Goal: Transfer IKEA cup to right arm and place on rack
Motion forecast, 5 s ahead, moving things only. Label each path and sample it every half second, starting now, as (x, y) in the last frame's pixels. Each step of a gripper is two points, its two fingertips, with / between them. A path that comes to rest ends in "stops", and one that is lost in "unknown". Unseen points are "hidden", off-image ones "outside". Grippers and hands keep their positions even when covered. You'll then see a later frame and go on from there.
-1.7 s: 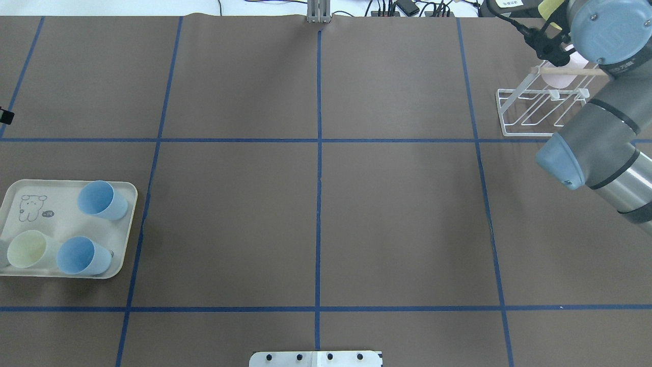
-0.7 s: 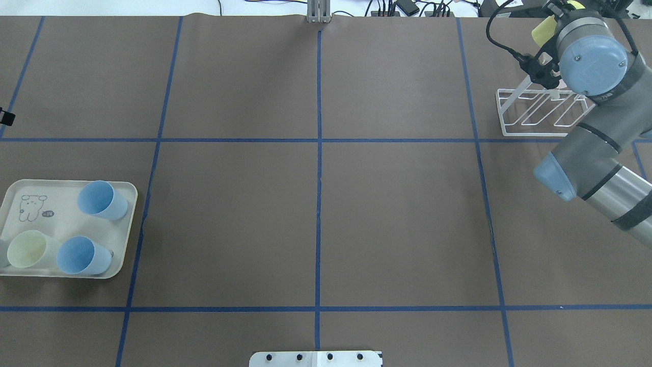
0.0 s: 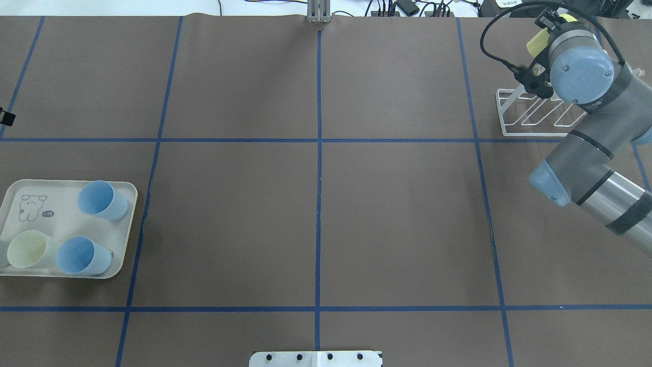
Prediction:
yellow cup: (543, 41) (540, 45) (538, 49) (536, 51) hidden (533, 65) stops
robot's left gripper: outside/(9, 119) outside/(9, 119) outside/(10, 119) outside/(9, 119) outside/(9, 119) outside/(8, 119) outside/(7, 124) (8, 148)/(50, 150) (38, 187)/(76, 185) (52, 194)/(87, 189) (69, 201)/(91, 199)
robot's right gripper: (574, 34)/(552, 18) (572, 41)/(550, 25) (568, 46)/(545, 31) (566, 46)/(541, 29) (562, 44)/(537, 26) (530, 45)/(512, 19) (480, 74)/(486, 35) (418, 109)/(444, 75) (391, 129)/(423, 105) (383, 140)/(415, 118) (382, 144)/(413, 121)

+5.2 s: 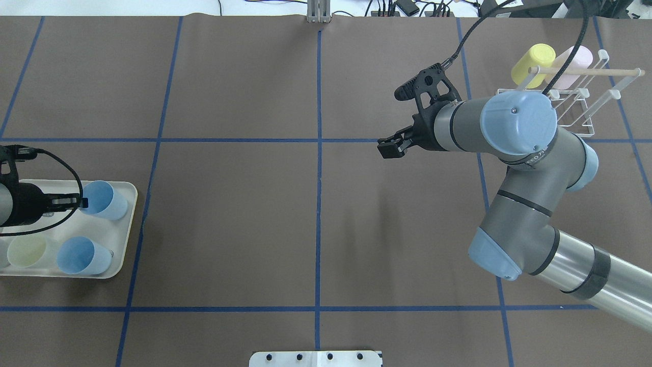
light blue cup: (102, 201) (99, 198) (93, 180) (115, 148) (181, 129) (261, 150) (274, 157) (283, 164) (292, 171) (299, 176) (300, 179)
robot's left gripper: (75, 202)/(89, 201) (78, 201)/(79, 201) (65, 179)/(66, 179) (83, 150)/(84, 150) (162, 128)/(162, 128) (236, 152)/(237, 151) (250, 156)/(251, 155) (261, 171)/(262, 171) (268, 177)/(269, 177) (278, 177)/(279, 176) (280, 181)/(281, 180)
robot's right gripper: (382, 144)/(413, 122) (380, 148)/(410, 126) (362, 158)/(392, 133) (334, 180)/(360, 153) (323, 191)/(346, 159) (315, 195)/(336, 158) (307, 208)/(326, 168) (303, 210)/(323, 168) (302, 212)/(322, 170) stops

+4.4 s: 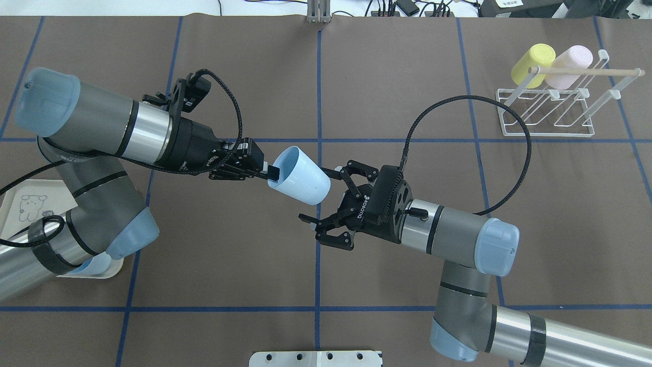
light blue cup: (298, 175) (300, 178) (301, 181) (303, 183) (306, 182) (323, 175) (352, 149) (379, 120) (439, 79) (513, 34) (570, 7)
robot's left gripper: (277, 175)/(277, 175) (280, 180)/(281, 180) (280, 181)/(281, 181) (280, 181)/(281, 181) (270, 183)/(287, 175) (242, 166)/(269, 151) (210, 141)/(241, 126) (124, 111)/(162, 110) outside/(37, 106) outside/(8, 110) outside/(7, 111)
robot's right gripper: (301, 215)/(321, 173) (301, 215)/(320, 174) (302, 214)/(320, 176) (303, 210)/(316, 181) (304, 210)/(317, 181) (322, 202)/(334, 173) (355, 171)/(367, 144) (384, 141)/(392, 113) (448, 88)/(449, 56) (549, 19)/outside outside

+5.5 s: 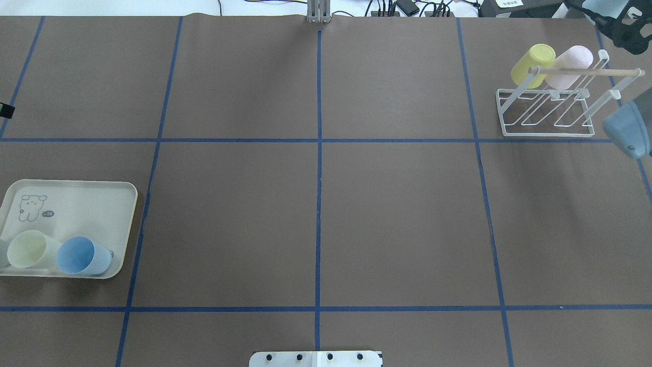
light blue cup: (605, 3) (613, 13) (618, 27) (617, 37) (614, 42) (611, 47) (610, 49) (610, 50) (609, 51) (608, 52) (605, 56)
robot's right gripper: outside outside outside (651, 23)/(625, 11) (650, 28)/(623, 17) (647, 30)/(620, 20) (646, 32)/(619, 21) (645, 34)/(618, 23) (645, 35)/(618, 24) (644, 36)/(617, 25) (640, 38)/(613, 28)

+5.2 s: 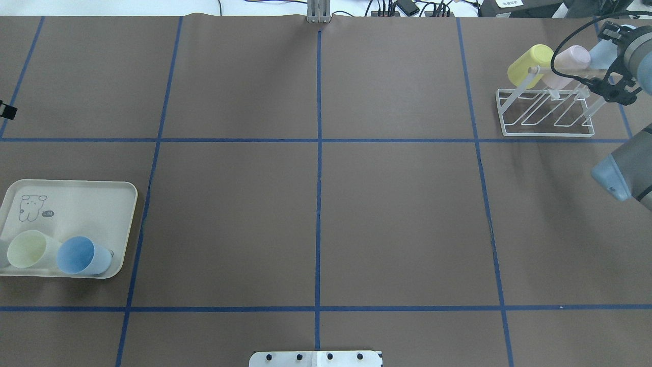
robot's left gripper: outside/(11, 113) outside/(11, 113) outside/(11, 113) outside/(11, 113) outside/(11, 113) outside/(11, 113) outside/(11, 112) outside/(6, 115) outside outside outside
robot's right gripper: (639, 39)/(612, 29) (635, 43)/(608, 33) (630, 45)/(604, 35) (630, 45)/(603, 35) (633, 47)/(596, 34) (628, 35)/(590, 21) (628, 23)/(595, 0) (597, 66)/(596, 24) (555, 99)/(578, 58) (526, 123)/(554, 98) (501, 144)/(528, 121)

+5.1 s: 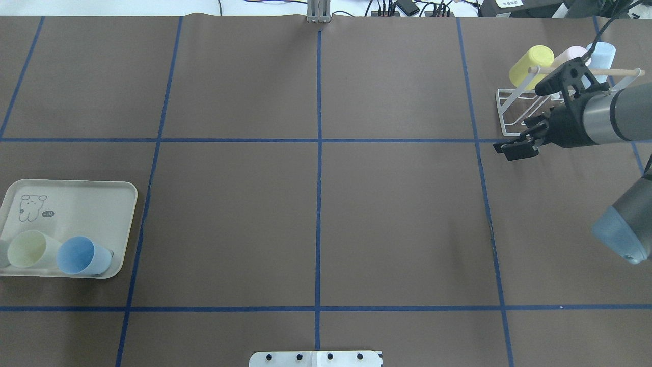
grey cup: (1, 253) (1, 253) (1, 253) (1, 253) (1, 251) (1, 245) (8, 199) (14, 153) (26, 113) (94, 115) (143, 120)
robot's left gripper: outside outside outside outside outside outside outside outside outside (52, 99)/(53, 99) (145, 130)/(145, 130)
robot's right gripper: (496, 147)/(524, 124) (468, 159)/(498, 134) (464, 163)/(494, 137) (463, 165)/(493, 139) (463, 165)/(492, 140) (461, 166)/(490, 140) (443, 162)/(472, 136) (400, 158)/(427, 130) (356, 154)/(382, 124) (334, 172)/(358, 140) (314, 181)/(334, 146)

